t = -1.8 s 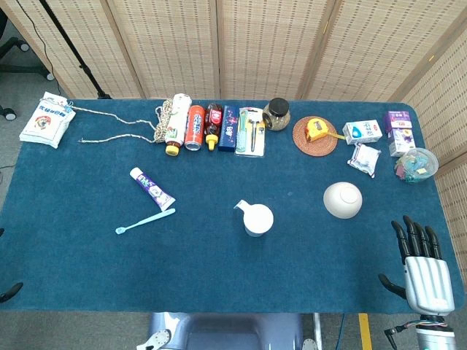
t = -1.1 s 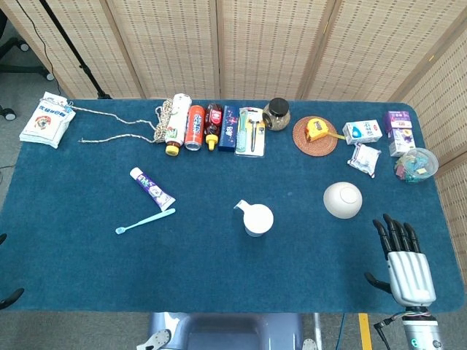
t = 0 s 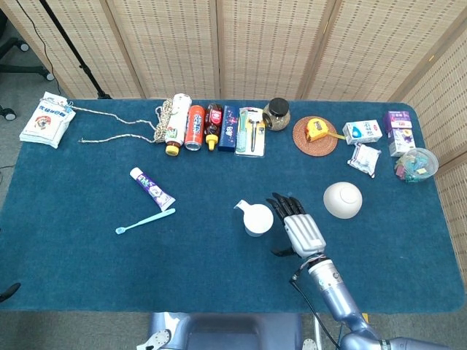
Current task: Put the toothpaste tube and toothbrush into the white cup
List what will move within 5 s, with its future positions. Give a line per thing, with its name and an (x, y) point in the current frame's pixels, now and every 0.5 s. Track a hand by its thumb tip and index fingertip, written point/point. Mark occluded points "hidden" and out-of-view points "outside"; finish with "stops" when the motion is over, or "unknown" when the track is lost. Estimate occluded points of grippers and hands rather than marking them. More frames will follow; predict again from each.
white cup with handle: (257, 219) (257, 219) (256, 221) (250, 219) (235, 214) (211, 214) (210, 217) (218, 215) (222, 217) stops
left robot hand: (20, 284)/(0, 229) (21, 283)/(1, 228) (22, 281)/(3, 227) (23, 281)/(4, 227) (24, 282)/(6, 227) (22, 282)/(3, 227) (23, 282)/(5, 227) (23, 282)/(6, 227) (24, 282)/(7, 227) (26, 275)/(11, 219) (63, 245)/(63, 194)
right robot hand: (272, 251)/(267, 199) (266, 244)/(263, 202) (262, 239)/(260, 206) (257, 236)/(256, 204) (241, 231)/(242, 199) (218, 231)/(218, 199) (217, 233)/(216, 203) (223, 230)/(220, 198) (235, 238)/(230, 195) (279, 238)/(271, 193) (341, 245)/(343, 200)

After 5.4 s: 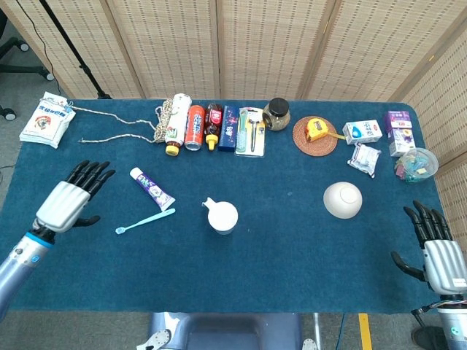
purple toothpaste tube: (153, 189) (153, 189) (153, 188) (151, 188) (148, 187) (152, 183) (166, 182) (195, 192) (219, 205) (224, 212) (226, 216)
left robot hand: (99, 217)/(115, 171) (121, 199)/(150, 166) (145, 198)/(169, 177) (154, 198)/(173, 186) (153, 197)/(168, 185) (158, 194)/(169, 179) (169, 193)/(175, 175) (189, 203)/(194, 181) (212, 215)/(218, 194) (218, 220)/(223, 201) (221, 225)/(226, 206)
right robot hand: (393, 253)/(404, 208) (407, 248)/(425, 204) (409, 246)/(427, 202) (408, 246)/(427, 202) (406, 246)/(426, 202) (405, 247)/(424, 203) (403, 247)/(422, 203) stops

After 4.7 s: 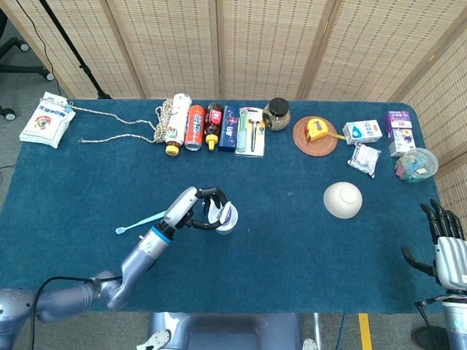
left robot hand: (220, 222)/(225, 204) (221, 226)/(227, 207) (220, 224)/(228, 198) (213, 217)/(223, 181) (204, 217)/(213, 179) (170, 205)/(182, 186) (130, 214)/(140, 190) (138, 222)/(145, 193) (145, 229)/(149, 194) (147, 230)/(147, 190) (143, 222)/(142, 181)
right robot hand: (403, 247)/(421, 204) (402, 247)/(421, 204) (402, 247)/(420, 204) (401, 248)/(419, 204) (400, 248)/(417, 204) (396, 249)/(414, 206) (393, 250)/(410, 206) stops

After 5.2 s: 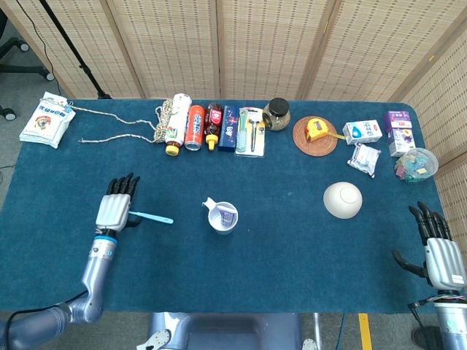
light blue toothbrush: (144, 215) (144, 214) (144, 214) (144, 214) (144, 214) (145, 213) (145, 210) (148, 205) (165, 211) (177, 217) (198, 225)
left robot hand: (140, 219)/(139, 177) (145, 223)/(150, 188) (154, 227)/(162, 204) (161, 226)/(166, 214) (162, 225)/(165, 218) (161, 224)/(164, 217) (159, 221)/(162, 214) (158, 217)/(161, 210) (163, 217)/(166, 210) (169, 228)/(173, 219) (192, 235)/(196, 227)

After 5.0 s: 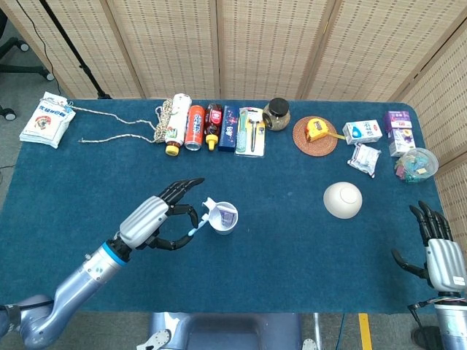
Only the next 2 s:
light blue toothbrush: (198, 225) (211, 222) (215, 220) (230, 222) (233, 222)
left robot hand: (192, 235)/(196, 227) (205, 231)/(209, 222) (210, 227)/(215, 218) (211, 223)/(221, 185) (151, 215)/(154, 168)

